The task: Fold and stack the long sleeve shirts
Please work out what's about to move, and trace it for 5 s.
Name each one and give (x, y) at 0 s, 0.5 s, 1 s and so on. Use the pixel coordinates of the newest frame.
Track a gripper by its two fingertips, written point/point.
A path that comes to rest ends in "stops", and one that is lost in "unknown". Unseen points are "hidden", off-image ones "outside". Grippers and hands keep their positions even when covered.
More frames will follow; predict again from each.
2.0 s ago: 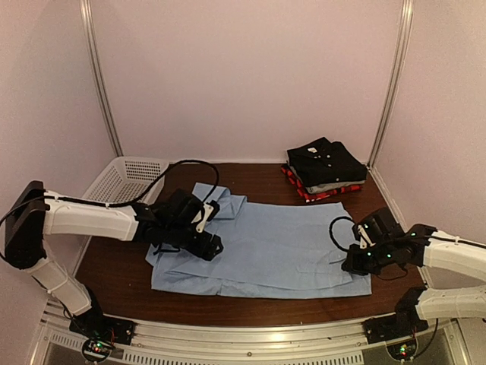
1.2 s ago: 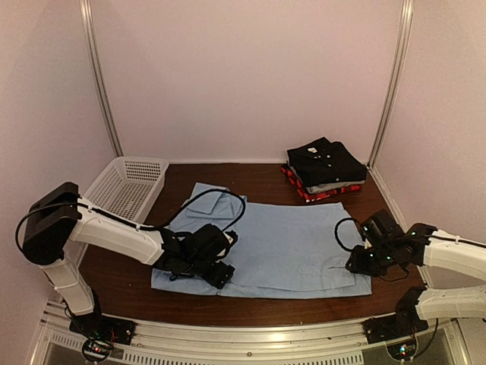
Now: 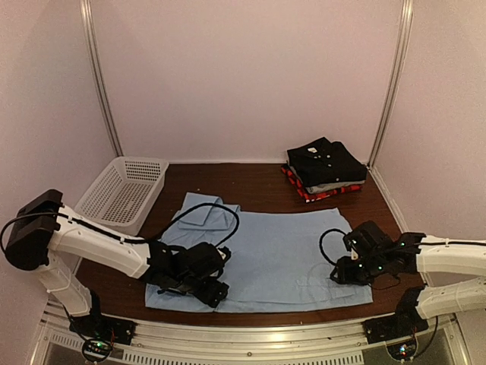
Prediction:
light blue long sleeve shirt: (255, 259) (255, 259) (255, 259) (255, 259) (255, 259) (255, 258) (253, 258) (252, 262) (252, 266) (253, 269) (253, 270)
robot's left gripper: (205, 281)/(226, 295) (194, 220)/(218, 227) (188, 199)/(210, 204) (198, 193)/(220, 202) (196, 198)/(210, 206) (197, 196)/(197, 196) (184, 186)/(184, 186) (154, 187)/(154, 187) (164, 207)/(164, 208) (174, 216)/(174, 216) (188, 226)/(188, 226)
robot's right gripper: (331, 276)/(343, 277) (317, 248)/(331, 248) (308, 234)/(321, 233) (306, 236)/(319, 236) (304, 240)/(317, 239) (312, 227)/(326, 227) (318, 198)/(332, 198) (320, 205)/(334, 201) (322, 199)/(337, 195) (321, 227)/(334, 226) (322, 245)/(334, 245)

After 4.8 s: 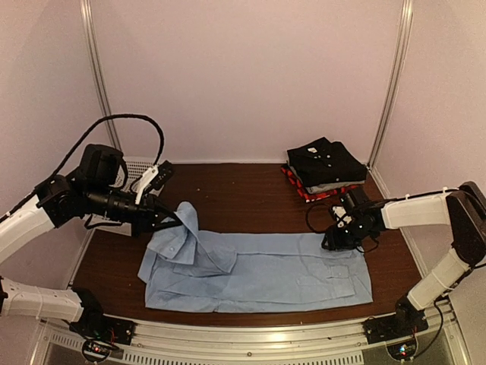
robot's left gripper: (182, 221)/(182, 221) (225, 240)/(225, 240) (271, 240)/(277, 257) (222, 198)/(242, 221) (187, 204)/(211, 216) (185, 207)/(210, 219) (185, 208)/(210, 219) (185, 208)/(209, 220) (183, 208)/(208, 219) (185, 211)/(209, 223) (186, 236)/(209, 248)
robot's right gripper: (322, 246)/(334, 245) (320, 233)/(332, 232) (325, 236)/(338, 236) (297, 250)/(313, 242) (242, 294)/(256, 274) (246, 298)/(257, 282) (253, 293)/(258, 287) (268, 268)/(269, 268) (328, 237)/(328, 237) (339, 241)/(339, 241) (339, 245)/(340, 245)

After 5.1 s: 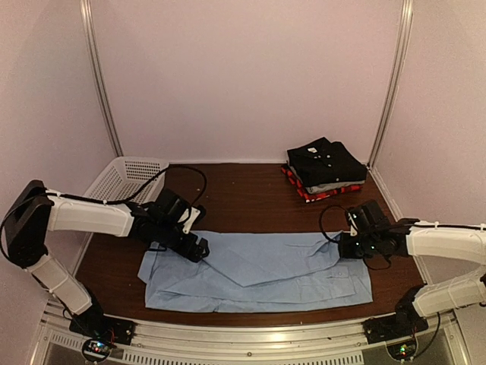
light blue long sleeve shirt: (255, 271) (255, 271) (255, 271) (256, 271) (264, 258) (268, 256) (268, 256) (273, 256) (271, 252) (260, 247) (260, 247)
robot's left gripper: (185, 241)/(208, 253) (175, 248)/(199, 260) (174, 233)/(199, 242) (175, 266)/(196, 270) (192, 229)/(213, 232) (209, 188)/(230, 193) (197, 180)/(220, 183) (204, 225)/(225, 228) (217, 208)/(237, 213) (212, 191)/(233, 197) (188, 180)/(212, 185)
robot's right gripper: (338, 248)/(341, 248) (335, 236)/(349, 239) (312, 250)/(325, 250) (309, 258)/(322, 256) (313, 260)/(327, 260) (294, 281)/(310, 280) (292, 252)/(313, 249) (284, 256)/(302, 250) (282, 264)/(299, 260) (262, 259)/(281, 256) (265, 275)/(284, 259)

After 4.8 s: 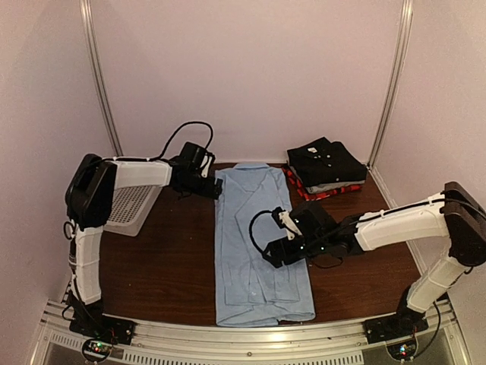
light blue long sleeve shirt: (260, 247) (260, 247) (260, 247) (259, 247) (257, 246) (257, 245) (257, 243) (257, 240) stops
robot's left gripper: (198, 186)/(221, 192) (192, 203)/(215, 212) (191, 226)/(211, 241) (198, 242)/(215, 266) (213, 273)/(220, 310) (227, 292)/(225, 325) (224, 289)/(224, 313) (228, 302)/(228, 302) (224, 282)/(224, 282) stops
robot's right gripper: (263, 257)/(284, 249) (272, 306)/(287, 283) (284, 325)/(296, 303) (285, 314)/(286, 312) (277, 305)/(277, 304) (280, 294)/(280, 294) (282, 293)/(283, 293) (284, 295)/(284, 295) (281, 305)/(293, 287) (285, 312)/(299, 290) (289, 310)/(298, 296)

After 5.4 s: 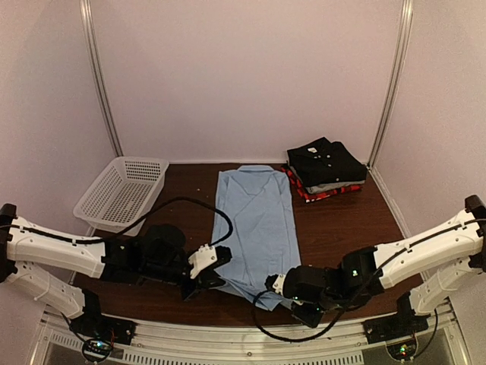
light blue long sleeve shirt: (257, 237) (258, 258) (255, 243) (256, 241) (254, 235) (254, 236) (254, 236) (254, 236) (258, 247) (262, 253) (264, 256)
robot's left gripper: (224, 283)/(224, 283) (215, 317)/(215, 317) (212, 242)/(212, 242) (225, 234)/(225, 234) (220, 233)/(223, 235) (205, 212)/(226, 222) (189, 217)/(213, 228) (191, 228)/(213, 241) (211, 263)/(220, 298) (222, 281)/(221, 318) (220, 280)/(220, 299)
robot's right gripper: (294, 310)/(294, 310) (295, 339)/(295, 339) (289, 254)/(289, 254) (299, 248)/(301, 246) (297, 242)/(304, 237) (297, 235)/(315, 225) (272, 292)/(287, 271) (278, 292)/(281, 287) (283, 303)/(283, 302) (286, 316)/(287, 316) (289, 318)/(289, 318)

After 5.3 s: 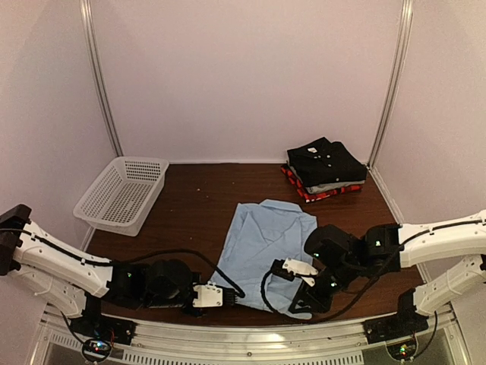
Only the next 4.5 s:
light blue long sleeve shirt: (266, 258) (268, 257) (270, 257) (268, 260) (260, 271) (255, 281) (259, 271) (263, 263) (263, 261) (263, 252)
robot's left gripper: (222, 292)/(222, 293) (233, 287)/(233, 287) (233, 286)/(233, 287) (233, 292)/(233, 292) (224, 300)/(224, 301) (215, 306)/(215, 306) (231, 258)/(231, 258) (245, 238)/(247, 238) (240, 223)/(243, 223) (243, 218)/(243, 218)
robot's right gripper: (290, 312)/(292, 307) (289, 309)/(300, 287) (285, 325)/(298, 297) (288, 319)/(297, 302) (284, 322)/(285, 322) (276, 334)/(276, 333) (284, 283)/(286, 281) (289, 260)/(294, 259) (291, 254)/(294, 255) (293, 238)/(295, 239)

